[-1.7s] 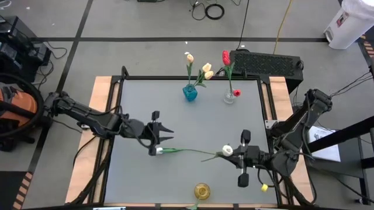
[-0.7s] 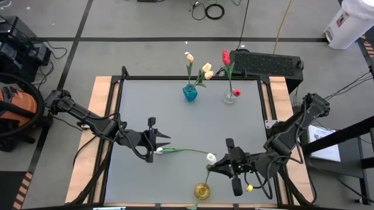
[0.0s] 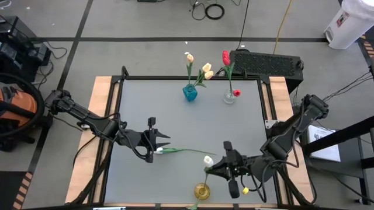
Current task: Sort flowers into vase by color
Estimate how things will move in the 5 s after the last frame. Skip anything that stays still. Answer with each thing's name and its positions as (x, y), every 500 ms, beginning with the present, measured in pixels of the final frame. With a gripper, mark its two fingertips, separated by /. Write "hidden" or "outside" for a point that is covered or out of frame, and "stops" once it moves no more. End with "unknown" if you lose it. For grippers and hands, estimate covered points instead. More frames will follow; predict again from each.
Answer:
white tulip: (207, 169) (206, 171) (204, 174) (203, 176) (202, 175) (196, 173) stops
robot's left gripper: (170, 138)/(170, 143) (170, 138)/(170, 143) (170, 138)/(170, 143) (170, 138)/(170, 143) (170, 138)/(170, 143) (170, 138)/(170, 143) (170, 138)/(170, 142) (170, 141)/(170, 145) (171, 146)/(171, 150) stops
robot's right gripper: (207, 170)/(207, 170) (205, 172)/(205, 172) (204, 174)/(204, 174) (204, 176)/(204, 176) (204, 180)/(204, 172) (206, 180)/(206, 168) (216, 171)/(216, 160) (225, 161)/(226, 151) stops

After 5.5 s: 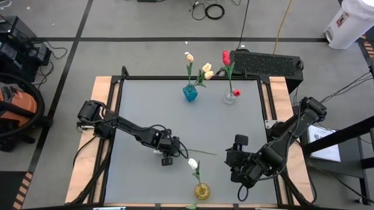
white tulip: (179, 151) (180, 151) (181, 151) (185, 146) (190, 135) (194, 124) (196, 120) (196, 123) (195, 124) stops
robot's left gripper: (173, 148)/(174, 152) (174, 149)/(174, 152) (175, 150)/(175, 150) (180, 145)/(180, 146) (187, 132)/(187, 132) (194, 123)/(194, 124) (195, 117)/(195, 118) (195, 123)/(195, 123) stops
robot's right gripper: (225, 161)/(226, 151) (224, 162)/(225, 152) (223, 162)/(224, 152) (219, 154)/(220, 144) (213, 142)/(214, 133) (209, 129)/(210, 120) (207, 126)/(207, 117) (207, 128)/(208, 119) (210, 129)/(211, 120) (210, 127)/(211, 122) (211, 127)/(211, 127)

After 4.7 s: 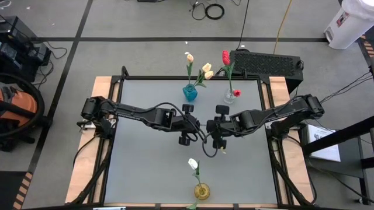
white tulip: (196, 125) (196, 127) (199, 127) (207, 129) (220, 124) (234, 117) (237, 121) (219, 133) (198, 127) (196, 113) (216, 116)
robot's left gripper: (197, 124)/(197, 124) (197, 124)/(197, 125) (197, 123)/(196, 126) (193, 116)/(194, 122) (169, 107)/(171, 113) (148, 106)/(151, 111) (155, 108)/(159, 112) (167, 115)/(168, 121) (173, 120)/(174, 126) (173, 117)/(174, 123) (175, 112)/(176, 118)
robot's right gripper: (210, 127)/(211, 124) (211, 127)/(211, 127) (215, 128)/(215, 128) (223, 129)/(223, 129) (235, 126)/(235, 126) (247, 120)/(247, 120) (245, 123)/(245, 123) (230, 137)/(230, 137) (206, 130)/(206, 130) (199, 113)/(199, 113) (216, 119)/(216, 119)

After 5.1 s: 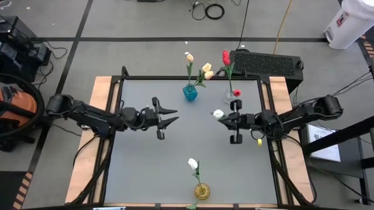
white tulip: (221, 118) (217, 122) (208, 123) (195, 123) (188, 121) (186, 121) (183, 122) (184, 122) (185, 125) (186, 131) (190, 139)
robot's left gripper: (177, 112)/(178, 118) (187, 115)/(187, 121) (189, 116)/(189, 122) (189, 116)/(189, 122) (188, 118)/(188, 125) (188, 119)/(188, 125) (188, 119)/(188, 124) (188, 122)/(188, 122) (189, 125)/(189, 125) (190, 131)/(190, 132) (193, 139)/(193, 140)
robot's right gripper: (218, 119)/(218, 119) (214, 123)/(214, 123) (205, 123)/(205, 123) (192, 124)/(192, 124) (189, 124)/(189, 124) (187, 126)/(187, 126) (187, 127)/(187, 127) (187, 127)/(187, 127) (187, 128)/(187, 126) (187, 139)/(186, 133) (189, 139)/(188, 133)

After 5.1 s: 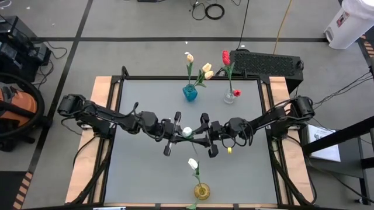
white tulip: (191, 140) (192, 142) (192, 139) (193, 130) (203, 133) (210, 148) (217, 163) (212, 177) (206, 182) (204, 184) (202, 186)
robot's left gripper: (193, 140)/(193, 140) (196, 142)/(196, 142) (196, 142)/(196, 143) (195, 131)/(194, 137) (189, 128)/(189, 134) (184, 125)/(185, 130) stops
robot's right gripper: (189, 139)/(188, 133) (189, 141)/(189, 139) (189, 140)/(189, 139) (192, 130)/(192, 130) (202, 132)/(202, 132) (211, 148)/(211, 148) (214, 165)/(214, 165) (208, 177)/(208, 177) (202, 182)/(202, 182) (201, 183)/(201, 183) (200, 184)/(200, 184)

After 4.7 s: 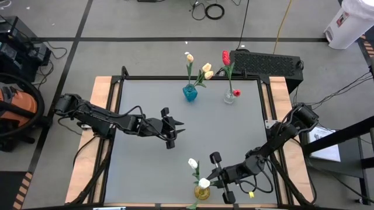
white tulip: (203, 185) (201, 187) (202, 190) (202, 188) (202, 185) (198, 183) (191, 182) (190, 174) stops
robot's left gripper: (184, 124)/(185, 129) (184, 124)/(185, 129) (184, 124)/(185, 129) (184, 124)/(185, 129) (184, 124)/(185, 129) (184, 124)/(185, 129) (184, 124)/(185, 129) (184, 124)/(185, 129) (180, 117)/(182, 123) (160, 102)/(163, 107) (137, 96)/(140, 101)
robot's right gripper: (201, 184)/(201, 184) (200, 185)/(200, 185) (201, 188)/(201, 188) (200, 188)/(200, 186) (199, 186)/(199, 184) (198, 186)/(197, 180) (198, 185)/(195, 175) (205, 185)/(202, 175) (214, 162)/(214, 152) (226, 145)/(227, 135) (241, 129)/(242, 119)

